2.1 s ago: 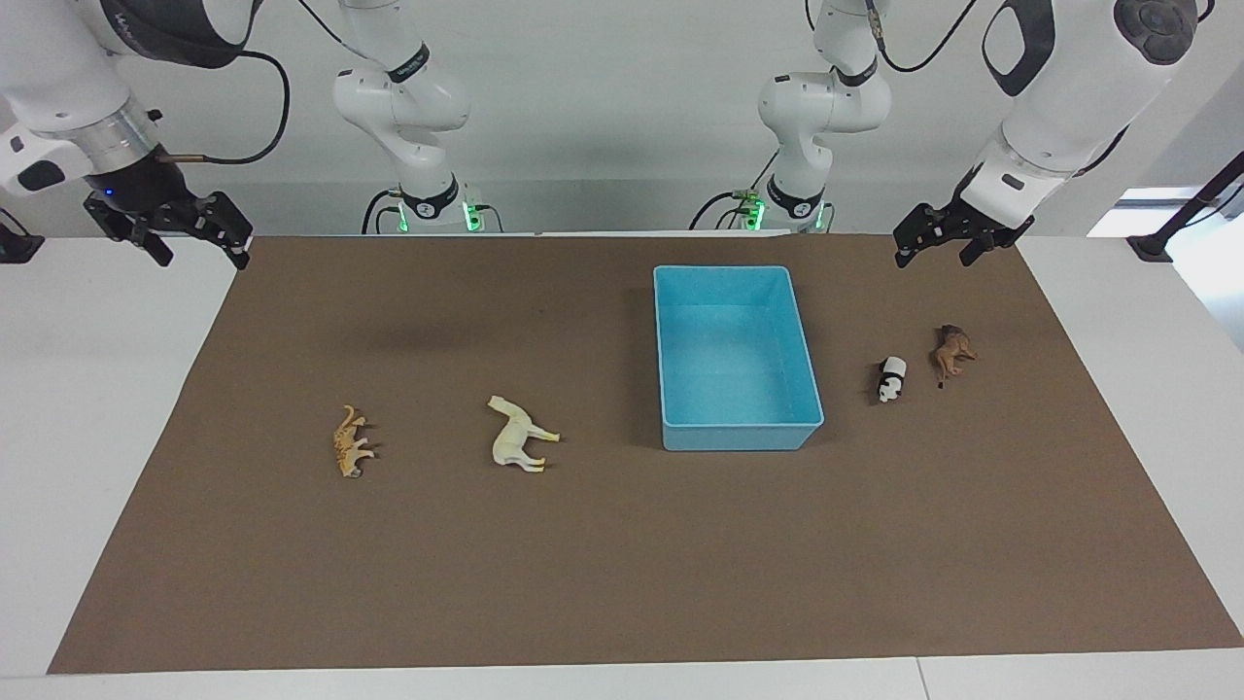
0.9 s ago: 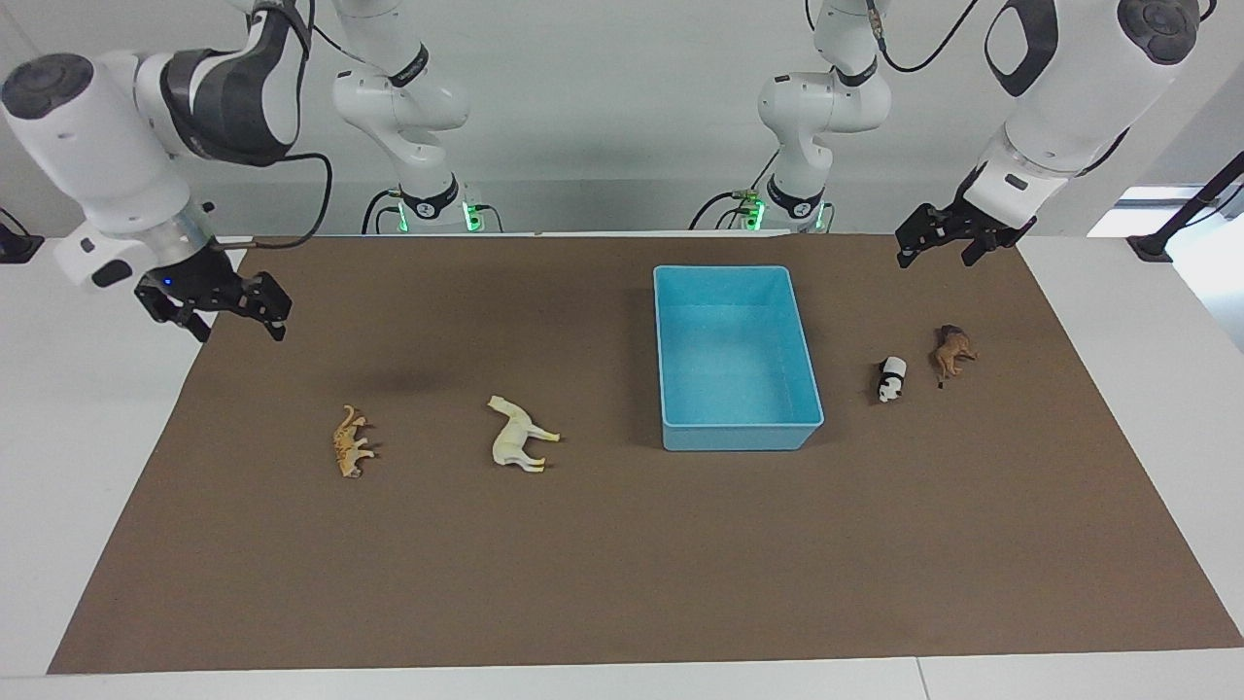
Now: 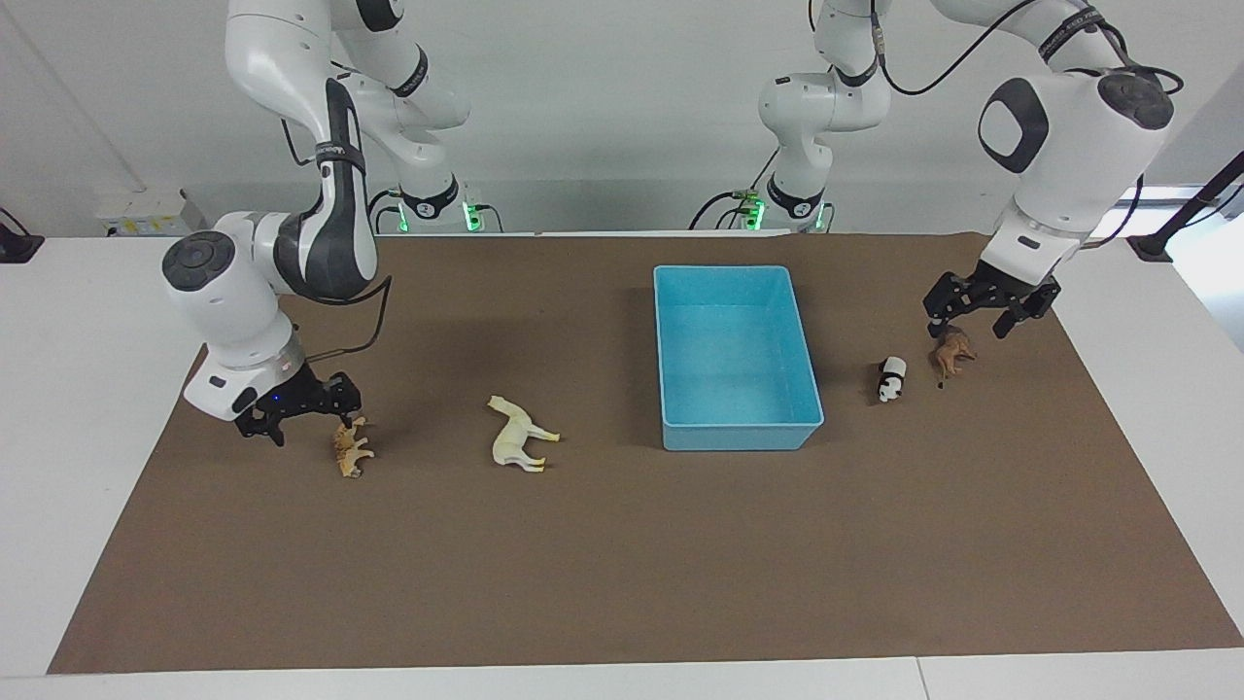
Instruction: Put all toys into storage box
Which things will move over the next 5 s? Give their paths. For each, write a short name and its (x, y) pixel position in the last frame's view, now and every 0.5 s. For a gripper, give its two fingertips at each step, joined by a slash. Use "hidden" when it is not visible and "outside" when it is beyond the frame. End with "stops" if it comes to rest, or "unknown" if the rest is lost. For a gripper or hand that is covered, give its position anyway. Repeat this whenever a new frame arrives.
orange toy tiger: (352, 443) (352, 443) (352, 443) (352, 444) (354, 445) (354, 446) (335, 425) (426, 382) (637, 344) (734, 361) (744, 383)
black and white toy panda: (890, 377) (890, 377) (890, 377) (890, 377) (889, 374) (873, 348) (747, 348) (702, 362) stops
robot's left gripper: (938, 333)/(998, 332) (909, 386)/(966, 395) (889, 367)/(942, 381) (872, 368)/(923, 383) (884, 376)/(903, 381) (856, 339)/(878, 343) (737, 343)/(758, 344) (763, 336)/(820, 337) (936, 351)/(993, 358) (961, 339)/(1013, 351) (931, 341)/(980, 354)
robot's right gripper: (283, 442)/(346, 426) (307, 462)/(366, 441) (319, 465)/(375, 442) (321, 463)/(375, 441) (349, 459)/(367, 452) (351, 461)/(368, 454) (324, 434)/(344, 428) (418, 391)/(438, 389) (646, 350)/(665, 349) (724, 375)/(747, 375) (674, 352)/(733, 363)

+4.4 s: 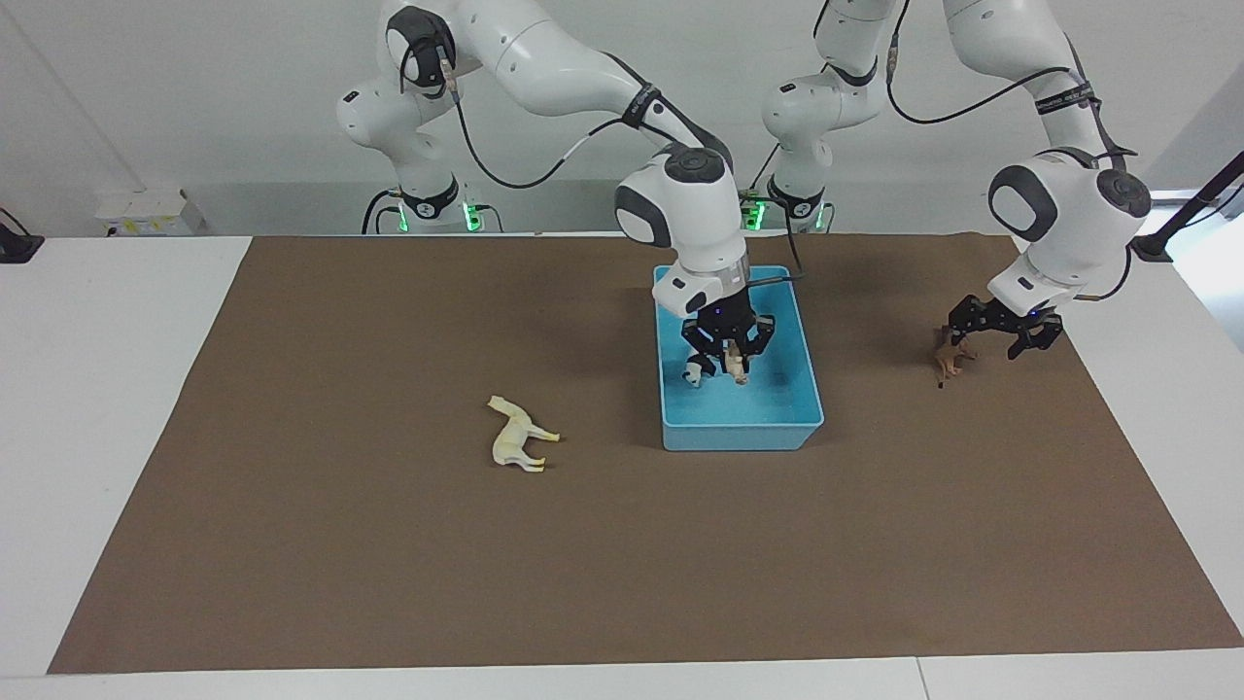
orange toy tiger: (733, 358) (743, 380) (753, 402) (758, 414) stops
cream toy horse: (519, 436) (519, 436) (519, 436) (519, 436) (519, 436) (519, 437) (515, 435) (508, 432) (581, 368) (699, 325) (730, 353)
brown toy lion: (952, 352) (952, 353) (951, 353) (956, 359) (840, 341) (755, 340) (745, 347) (748, 373) stops
robot's left gripper: (959, 341)/(1012, 353) (932, 342)/(982, 354) (932, 348)/(971, 356) (946, 353)/(982, 360) (837, 332)/(877, 335) (739, 329)/(776, 331) (731, 332)/(767, 334) (730, 326)/(785, 328) (827, 287)/(889, 281) (899, 272)/(959, 261) (908, 269)/(972, 263)
robot's right gripper: (727, 372)/(746, 372) (688, 352)/(746, 361) (566, 386)/(621, 411) (479, 417)/(527, 440) (475, 424)/(524, 439) (481, 430)/(530, 441) (493, 439)/(524, 445) (496, 435)/(518, 441) (549, 371)/(575, 375) (690, 317)/(714, 321) (716, 351)/(739, 356)

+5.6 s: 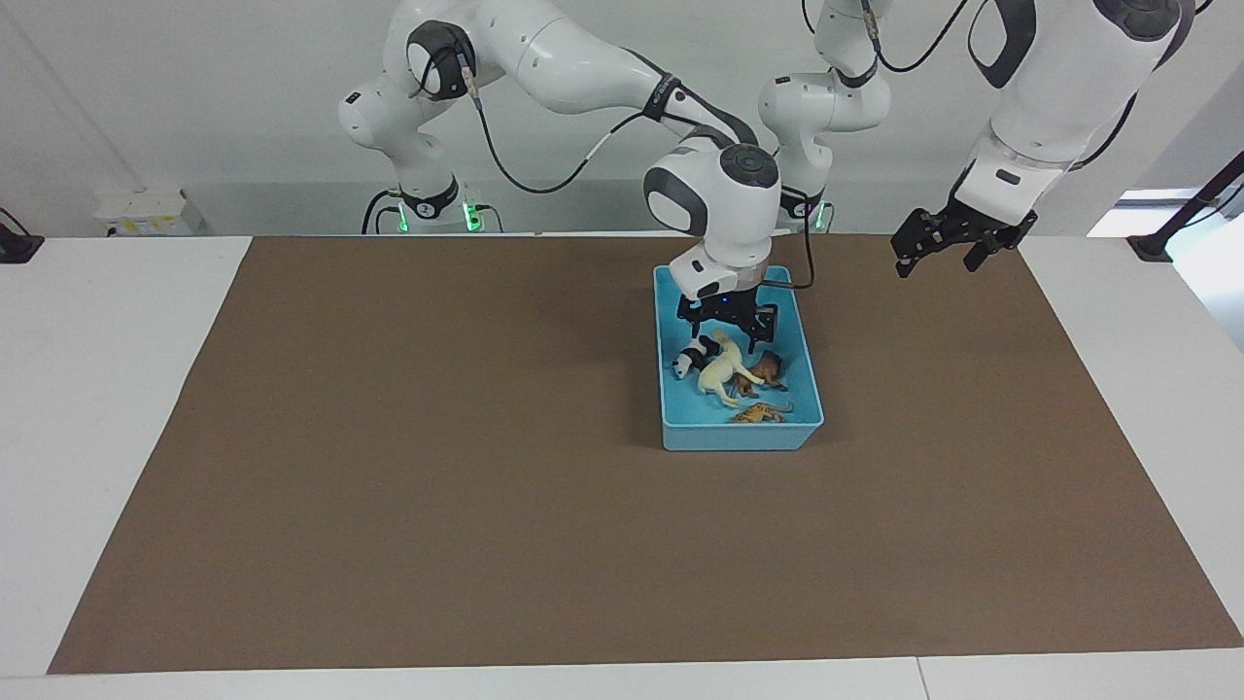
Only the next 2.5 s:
robot's right gripper: (699, 338)/(750, 352) (602, 315)/(658, 340) (327, 331)/(389, 352) (163, 303)/(240, 308) (176, 199)/(252, 199) (201, 228)/(271, 229)

